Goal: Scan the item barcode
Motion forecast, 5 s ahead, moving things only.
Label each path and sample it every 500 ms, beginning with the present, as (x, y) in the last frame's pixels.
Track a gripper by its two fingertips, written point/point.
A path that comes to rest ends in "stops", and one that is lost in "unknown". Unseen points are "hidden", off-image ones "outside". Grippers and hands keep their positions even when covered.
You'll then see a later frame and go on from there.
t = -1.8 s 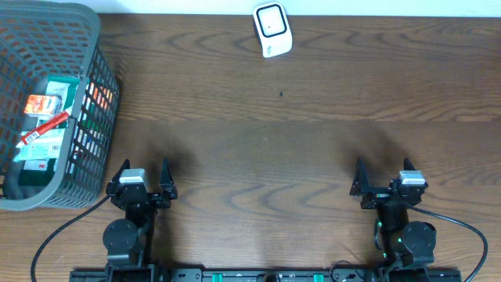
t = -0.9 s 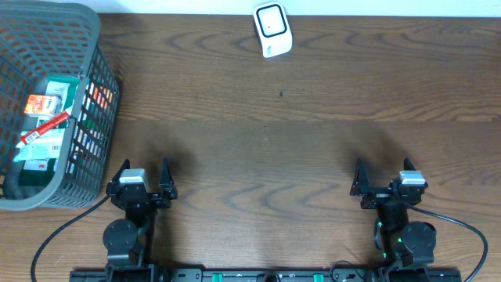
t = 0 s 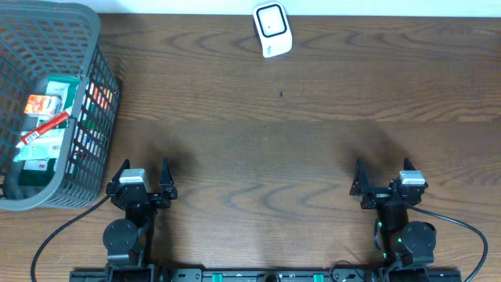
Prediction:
robot's left gripper: (131, 160)/(166, 159) (131, 160)/(166, 159) (131, 160)/(166, 159) (131, 160)/(166, 159) (131, 160)/(166, 159) (131, 160)/(166, 159) (131, 160)/(166, 159) (131, 160)/(166, 159) (135, 157)/(171, 160) (82, 140)/(134, 144) (67, 59)/(120, 54)
robot's right gripper: (361, 160)/(403, 160) (361, 160)/(403, 160) (361, 160)/(403, 160) (361, 160)/(403, 160) (361, 160)/(403, 160) (361, 160)/(403, 160) (361, 160)/(403, 160) (357, 161)/(398, 159) (352, 163)/(392, 158) (403, 127)/(459, 125) (416, 89)/(480, 88)

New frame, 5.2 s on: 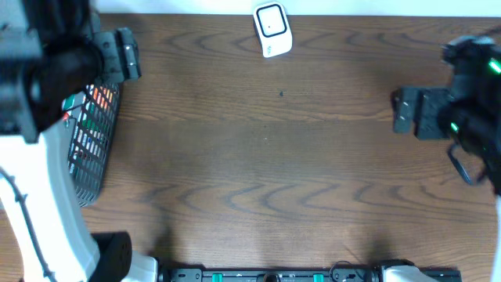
small jar with green lid: (89, 134) (89, 134) (89, 134) (89, 134) (89, 134) (89, 136) (88, 137) (79, 132) (64, 123) (50, 114) (110, 109)
robot's left gripper: (89, 49)/(136, 47) (5, 88)/(42, 64) outside/(4, 83) outside/(28, 86) (31, 131)/(65, 109) (58, 142)/(88, 122) (72, 151)/(100, 132) (77, 149)/(102, 133) (81, 149)/(103, 136) (44, 122)/(68, 107) outside
robot's right gripper: (394, 95)/(451, 94) (419, 92)/(471, 102) (435, 94)/(484, 109) stops

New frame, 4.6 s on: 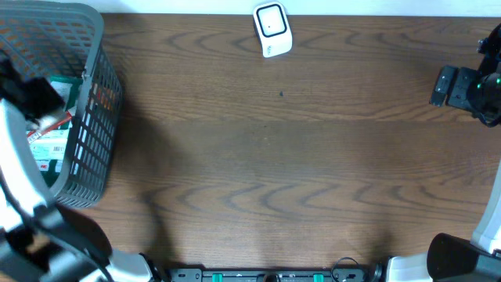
small jar with green lid: (47, 112) (126, 109) (206, 106) (258, 130) (305, 161) (329, 161) (354, 161) (341, 154) (337, 153) stops
robot's left gripper: (25, 111)/(51, 95) outside/(14, 46) (175, 86)/(208, 87) (279, 128)/(305, 135) (296, 156)/(319, 164) (317, 143)/(343, 146) (342, 159)/(368, 161) (330, 155)/(356, 154) (325, 154)/(359, 156) (302, 95)/(342, 102) (35, 69)/(89, 40)

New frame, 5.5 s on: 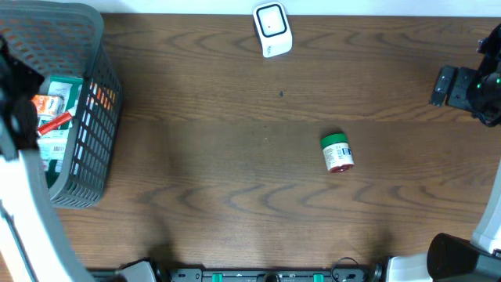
red stick sachet: (48, 128) (48, 128) (48, 128) (48, 128) (50, 127) (60, 124) (60, 124) (60, 126) (60, 130) stops
light teal wipes packet: (44, 146) (44, 146) (44, 146) (44, 146) (47, 146) (52, 145) (52, 145) (53, 144) (49, 141) (35, 126) (29, 133)
robot's left gripper: outside/(13, 75) (9, 140)/(33, 105) (32, 150)/(50, 117) (39, 154)/(56, 122) (49, 153)/(58, 135) (49, 143)/(50, 141) (41, 154)/(58, 123) (49, 155)/(64, 122) (55, 143)/(59, 135) (8, 111)/(13, 101) (34, 138)/(40, 125)

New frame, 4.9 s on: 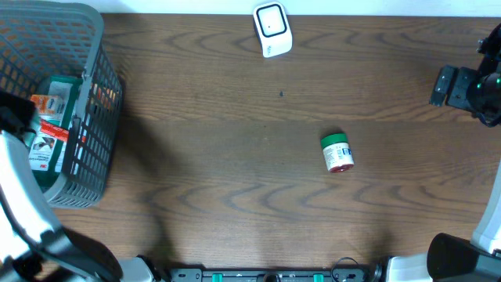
light teal wipes packet: (23, 129) (49, 147) (49, 147) (50, 146) stops
robot's left gripper: (20, 129)/(27, 115) (60, 154)/(69, 138) (55, 153)/(72, 123) (56, 148)/(71, 116) (53, 147)/(67, 115) (53, 146)/(62, 128) (48, 154)/(62, 122) (53, 157)/(64, 123) (56, 156)/(66, 123) (55, 156)/(68, 123) (58, 160)/(72, 127)

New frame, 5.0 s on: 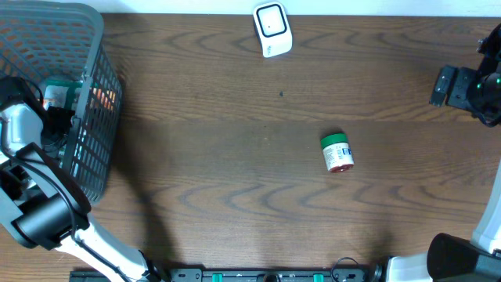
red stick sachet: hidden (60, 133) (59, 135) (53, 136) (23, 114) (42, 98) (136, 114) (213, 148) (243, 161) stops
light teal wipes packet: (52, 143) (52, 143) (52, 143) (49, 142) (26, 133) (34, 122) (117, 125) (209, 139) (226, 155) (223, 166) (224, 168)
robot's left gripper: (58, 160)/(72, 127) (60, 151)/(65, 138) (57, 159)/(65, 140) (56, 152)/(58, 147) (24, 133)/(26, 126) (8, 109)/(11, 101) (171, 137)/(178, 134) (254, 146)/(260, 146) (217, 163)/(225, 163) (201, 156)/(215, 155) (220, 164)/(221, 164)

